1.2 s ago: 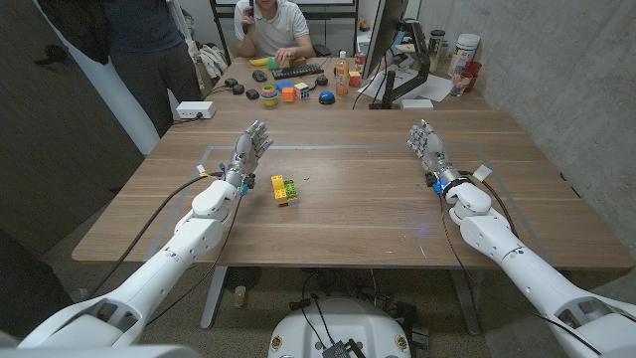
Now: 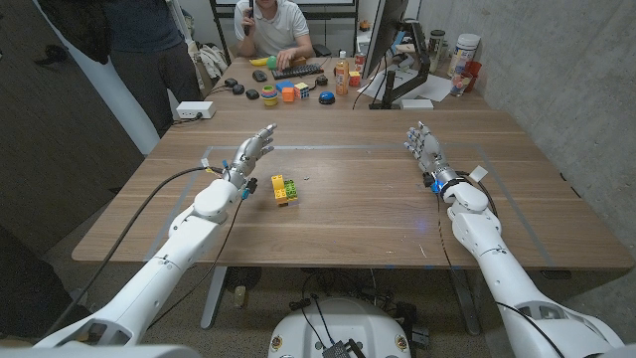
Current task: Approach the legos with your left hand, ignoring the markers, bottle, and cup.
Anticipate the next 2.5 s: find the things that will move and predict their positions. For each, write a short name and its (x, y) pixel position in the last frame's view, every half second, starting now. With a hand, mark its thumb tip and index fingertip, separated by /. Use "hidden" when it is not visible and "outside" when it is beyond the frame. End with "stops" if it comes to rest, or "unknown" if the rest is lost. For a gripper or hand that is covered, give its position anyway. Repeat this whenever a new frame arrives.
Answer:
left robot hand: (272, 127)/(276, 125) (287, 133)/(286, 129) (303, 146)/(300, 137) (313, 163)/(311, 149) (315, 179)/(314, 162) (314, 187)/(315, 171)

